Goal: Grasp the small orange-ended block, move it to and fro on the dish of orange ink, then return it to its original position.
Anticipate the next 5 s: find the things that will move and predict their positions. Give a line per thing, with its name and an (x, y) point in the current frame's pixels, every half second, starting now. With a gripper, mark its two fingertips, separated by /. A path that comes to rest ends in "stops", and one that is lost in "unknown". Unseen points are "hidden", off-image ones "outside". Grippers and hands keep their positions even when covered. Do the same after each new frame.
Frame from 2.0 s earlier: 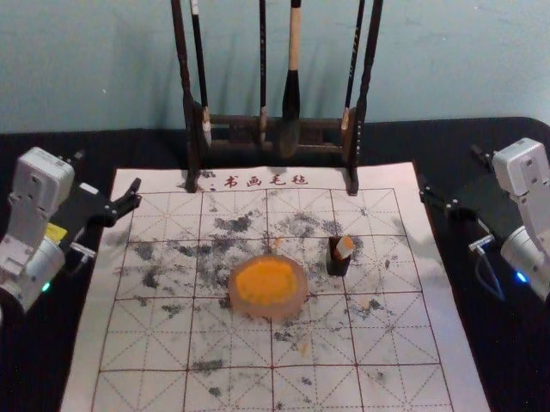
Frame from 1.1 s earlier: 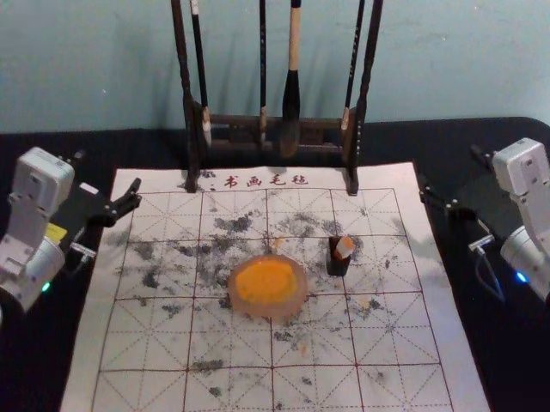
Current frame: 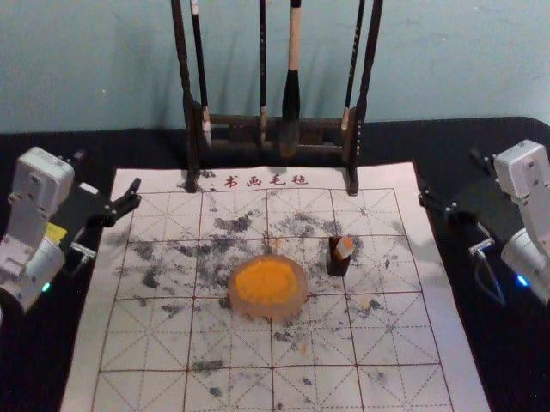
small orange ink stick: (342, 252) (342, 252) (342, 252) (342, 252) (342, 252) (342, 252) (342, 252) (342, 252) (343, 252) (337, 246) (327, 235)
robot's right gripper: (421, 179)/(471, 151) (401, 241)/(445, 210) (361, 274)/(400, 237) (330, 255)/(371, 222) (319, 249)/(361, 219) (318, 252)/(360, 221) (319, 250)/(358, 222) (328, 243)/(348, 228) (337, 239)/(343, 235) (340, 233)/(346, 228) (349, 206)/(356, 202)

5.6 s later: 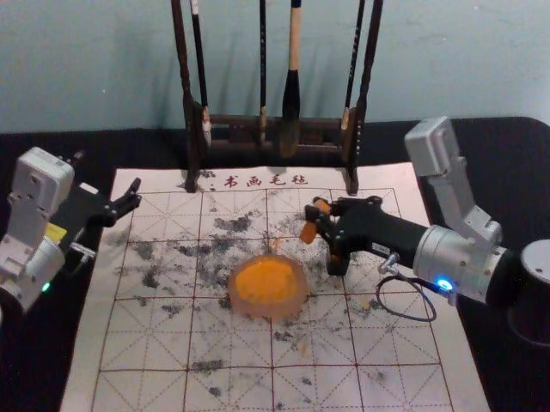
small orange ink stick: (315, 221) (293, 234) (272, 246) (266, 253) (266, 255) (271, 255) (279, 258) (280, 267) (271, 275) (258, 273) (253, 263)
robot's right gripper: (309, 206)/(315, 201) (276, 223)/(281, 217) (261, 232)/(266, 226) (258, 238)/(262, 232) (258, 241)/(263, 235) (262, 239)/(267, 233) (271, 244)/(275, 238) (274, 254)/(278, 248) (262, 262)/(267, 255) (247, 261)/(252, 255) (243, 250)/(248, 244)

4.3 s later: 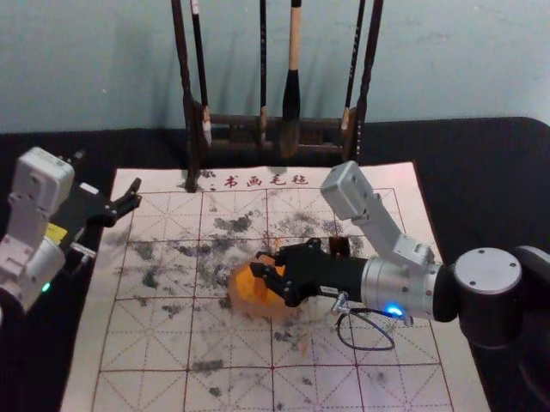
small orange ink stick: (262, 276) (252, 267) (255, 257) (263, 251) (274, 250) (282, 255) (282, 266) (272, 274) (262, 272) (257, 263) (262, 254)
robot's right gripper: (252, 263)/(257, 256) (243, 255)/(247, 249) (246, 243)/(251, 237) (255, 237)/(260, 231) (265, 235)/(270, 229) (275, 241)/(279, 235) (276, 251)/(281, 245) (266, 261)/(270, 254) (253, 262)/(258, 255) (248, 247)/(253, 241) (254, 239)/(259, 233)

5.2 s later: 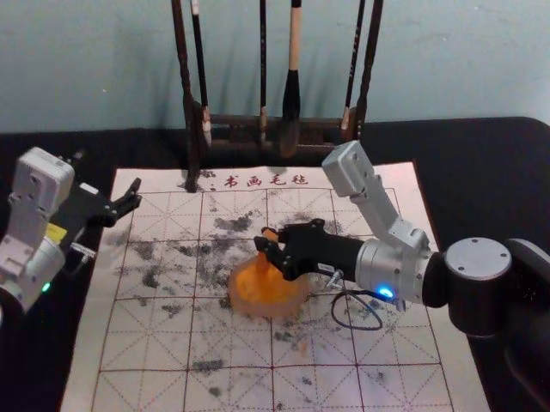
small orange ink stick: (266, 251) (276, 250) (286, 257) (280, 266) (273, 275) (263, 273) (256, 267) (262, 261) (268, 256) (270, 253) (275, 241)
robot's right gripper: (258, 237)/(263, 231) (268, 235)/(273, 229) (279, 243)/(284, 237) (279, 253)/(284, 248) (266, 261)/(271, 255) (254, 260)/(259, 254) (248, 253)/(253, 247) (253, 241)/(258, 236) (261, 238)/(266, 232) (263, 238)/(268, 233) (266, 230)/(272, 225)

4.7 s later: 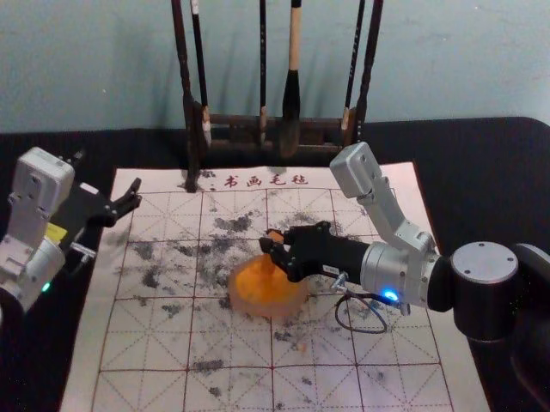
small orange ink stick: (271, 253) (278, 233) (323, 215) (357, 218) (356, 235) (351, 234) (348, 234) (349, 233) (347, 237) (345, 241) (345, 243)
robot's right gripper: (263, 238)/(268, 233) (271, 217)/(276, 212) (321, 172)/(327, 167) (355, 201)/(361, 197) (352, 217)/(358, 213) (347, 217)/(354, 213) (345, 217)/(351, 214) (345, 216)/(352, 212) (344, 218)/(350, 214) (339, 225)/(346, 221) (338, 231)/(345, 227)

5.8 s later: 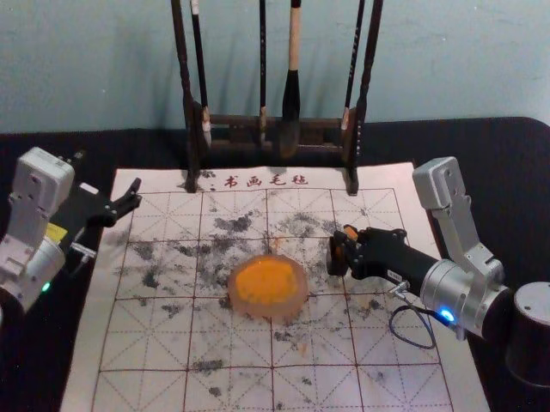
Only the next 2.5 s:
robot's right gripper: (339, 232)/(345, 228) (328, 236)/(352, 222) (320, 242)/(361, 217) (330, 200)/(376, 174) (370, 194)/(421, 170) (369, 214)/(417, 189)

